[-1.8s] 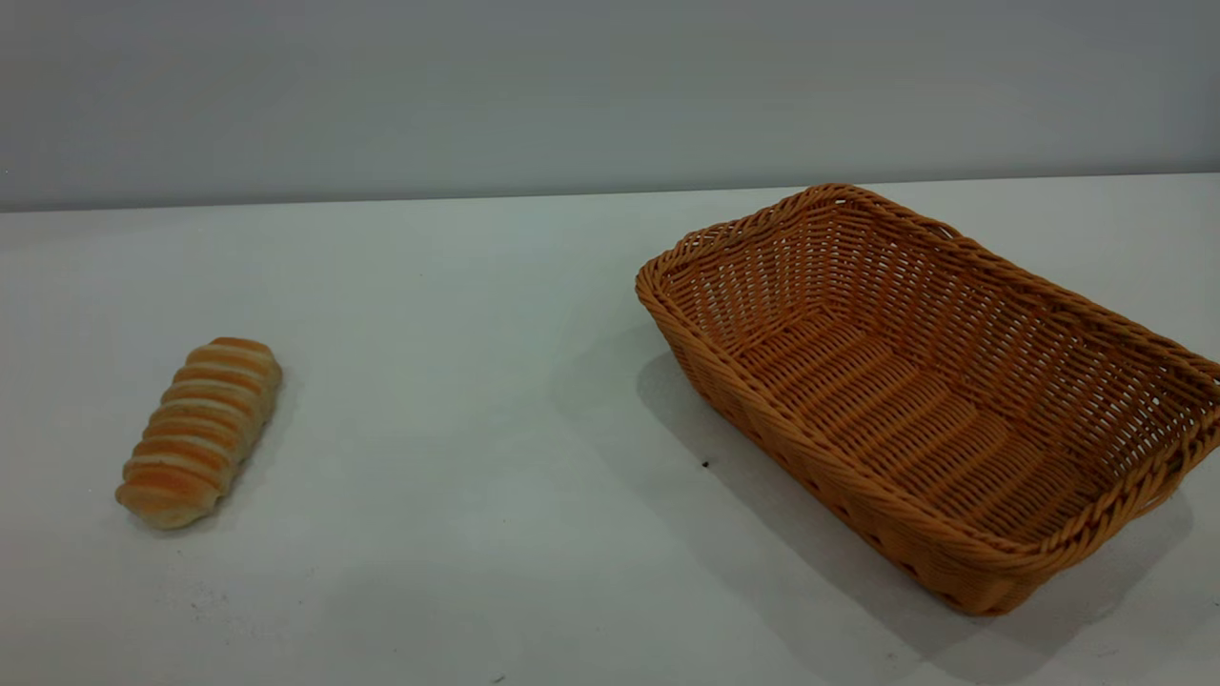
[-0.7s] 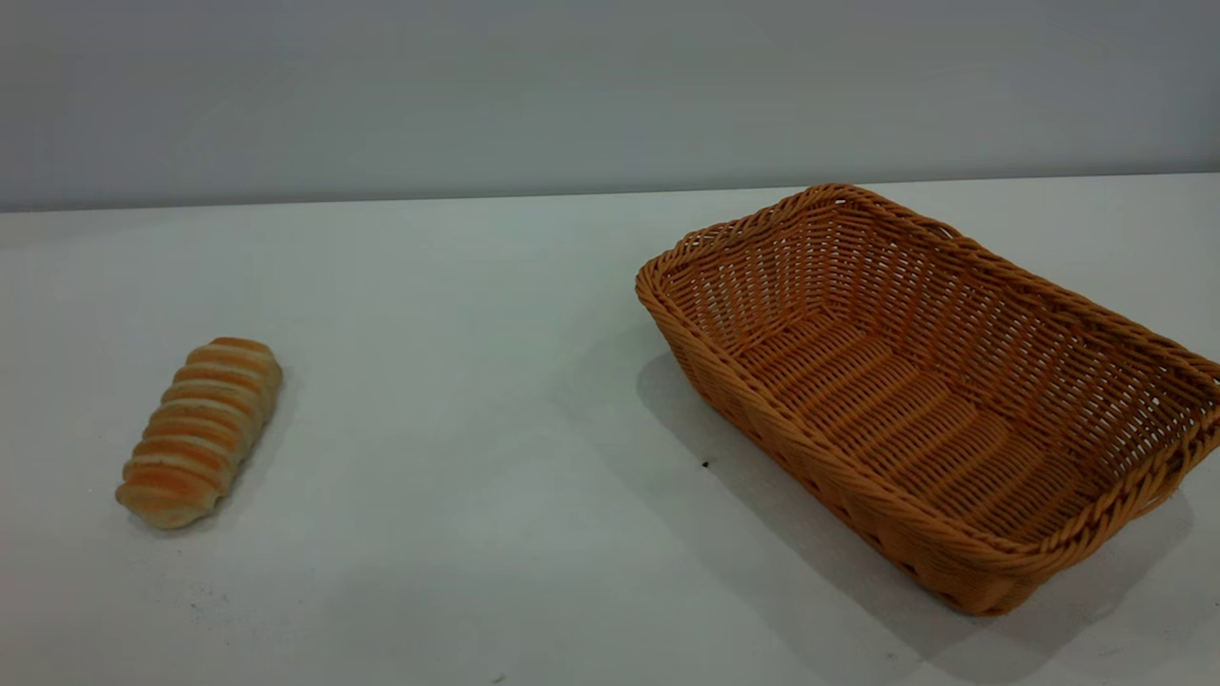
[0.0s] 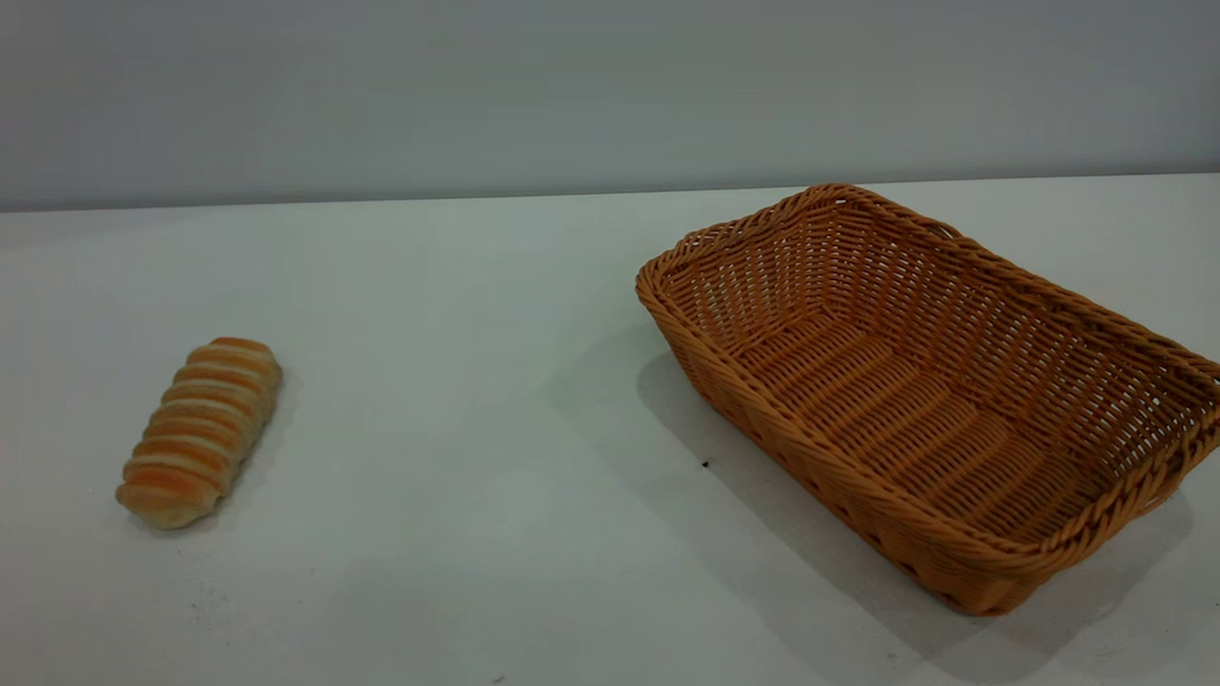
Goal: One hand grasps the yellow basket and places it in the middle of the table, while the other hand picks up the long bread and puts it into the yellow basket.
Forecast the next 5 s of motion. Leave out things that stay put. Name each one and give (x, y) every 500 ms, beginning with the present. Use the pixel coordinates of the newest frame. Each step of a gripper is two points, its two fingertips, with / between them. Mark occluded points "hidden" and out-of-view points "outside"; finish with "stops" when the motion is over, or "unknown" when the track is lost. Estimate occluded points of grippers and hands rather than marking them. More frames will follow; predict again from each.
yellow-brown wicker basket: (930, 398) (930, 398) (930, 398) (930, 398) (930, 398) (930, 398) (886, 400) (799, 404) (581, 383) (576, 410) (555, 408)
robot's right gripper: outside outside outside (1138, 390)/outside (1090, 429)/(1218, 467) (1061, 482)/(1182, 519) (1071, 519)/(1129, 539) (1040, 444)/(1048, 447) (831, 386)/(838, 389) (776, 385)/(826, 400) (740, 303)/(826, 308)

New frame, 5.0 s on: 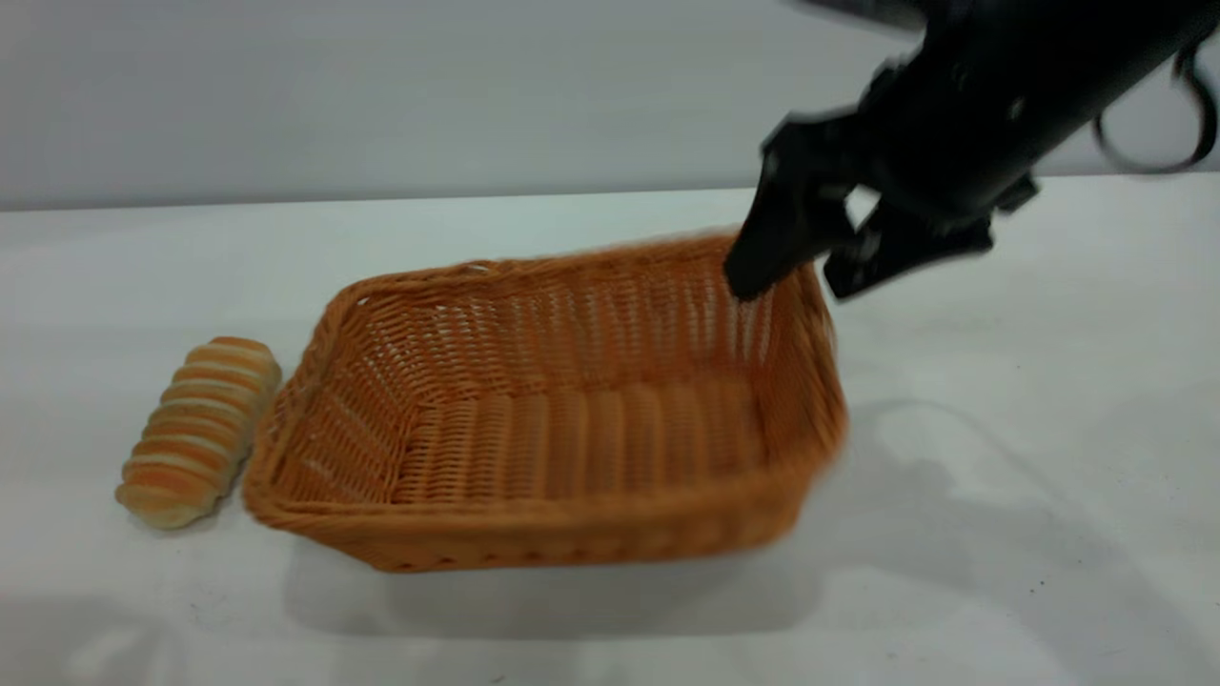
yellow-brown wicker basket: (553, 408) (572, 423) stops
long striped bread: (200, 433) (200, 433) (200, 433) (200, 433) (203, 411) (213, 319) (223, 227) (366, 265) (527, 361) (536, 407) (534, 408)
robot's left gripper: outside outside outside/(74, 303) (62, 325)/(150, 327) (139, 389)/(216, 393) (192, 437)/(243, 439) (165, 269)/(178, 269) (438, 209)/(449, 212) (507, 342)/(537, 351) (383, 196)/(471, 240) outside
robot's right gripper: (743, 286)/(829, 291) (763, 270)/(843, 272) (867, 270)/(942, 262) (1033, 6)/(1103, 5) outside outside outside outside outside outside outside

